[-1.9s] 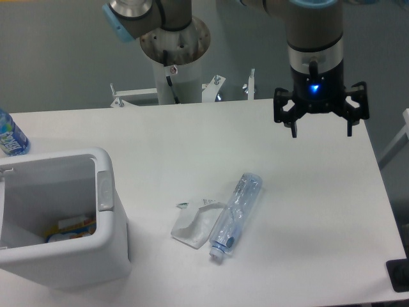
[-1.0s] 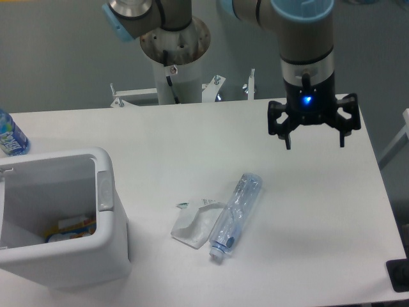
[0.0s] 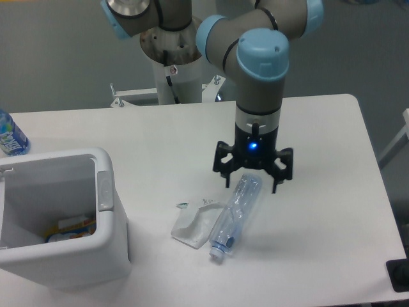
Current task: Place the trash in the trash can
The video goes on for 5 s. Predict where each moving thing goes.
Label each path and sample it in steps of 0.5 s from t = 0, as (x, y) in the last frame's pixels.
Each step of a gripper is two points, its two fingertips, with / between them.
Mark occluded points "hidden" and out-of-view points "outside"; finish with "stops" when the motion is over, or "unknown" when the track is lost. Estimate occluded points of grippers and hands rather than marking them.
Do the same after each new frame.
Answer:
white plastic wrapper: (197, 222) (197, 222) (197, 222) (197, 222) (198, 222) (202, 221) (203, 225) (205, 237) (207, 250) (144, 226) (72, 210)
gripper: (271, 192)/(228, 186) (236, 205)/(198, 195) (219, 222)/(183, 210) (207, 227)/(174, 214) (190, 224)/(182, 221) (186, 223)/(186, 223) (187, 226)/(187, 226) (195, 251)/(195, 251) (198, 253)/(198, 253) (126, 222)/(126, 222) (45, 207)/(45, 207)

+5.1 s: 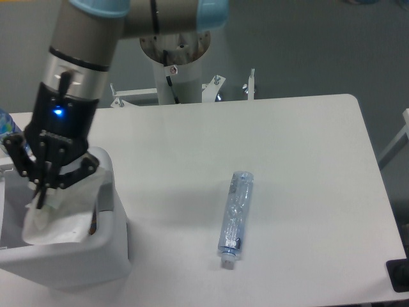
white plastic wrapper: (65, 209) (64, 210) (64, 212) (68, 220) (76, 231) stops
gripper: (36, 205)/(36, 205) (21, 204)/(21, 204) (39, 210)/(39, 210) (45, 212)/(39, 210) (77, 209)/(27, 195) (108, 190)/(52, 179) (230, 175)/(170, 180) (278, 187)/(228, 198) (280, 235)/(236, 241) (266, 255)/(227, 259) (248, 257)/(211, 255)

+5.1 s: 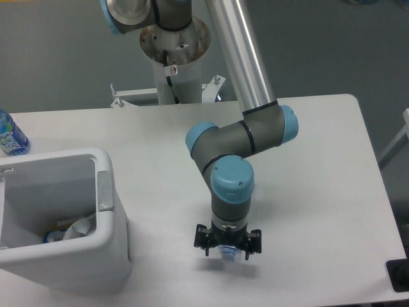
clear crushed plastic bottle: (236, 217) (236, 217) (236, 217) (236, 217) (236, 217) (236, 217) (236, 217) (238, 216) (242, 223) (251, 244) (250, 254)
gripper: (246, 256)/(209, 252) (243, 258)/(207, 254) (246, 261)/(210, 257) (242, 262)/(215, 259) (240, 261)/(217, 259) (240, 260)/(219, 258) (238, 260)/(222, 258) (240, 259)/(226, 258) (242, 259)/(227, 258) (263, 284)/(245, 286) (281, 305)/outside

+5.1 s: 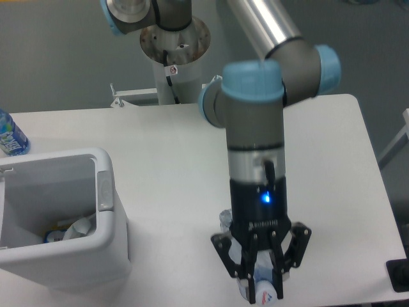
clear crushed plastic bottle: (249, 255) (217, 226) (140, 193) (78, 184) (51, 194) (39, 205) (47, 210) (72, 229) stops
gripper: (277, 299)/(252, 303) (253, 260)/(224, 263) (143, 212)/(110, 210) (58, 209)/(26, 204) (4, 226)/outside (1, 240)/outside (14, 247)/outside (22, 248)/outside (49, 244)/outside (166, 247)/(105, 250) (259, 229)/(204, 243)

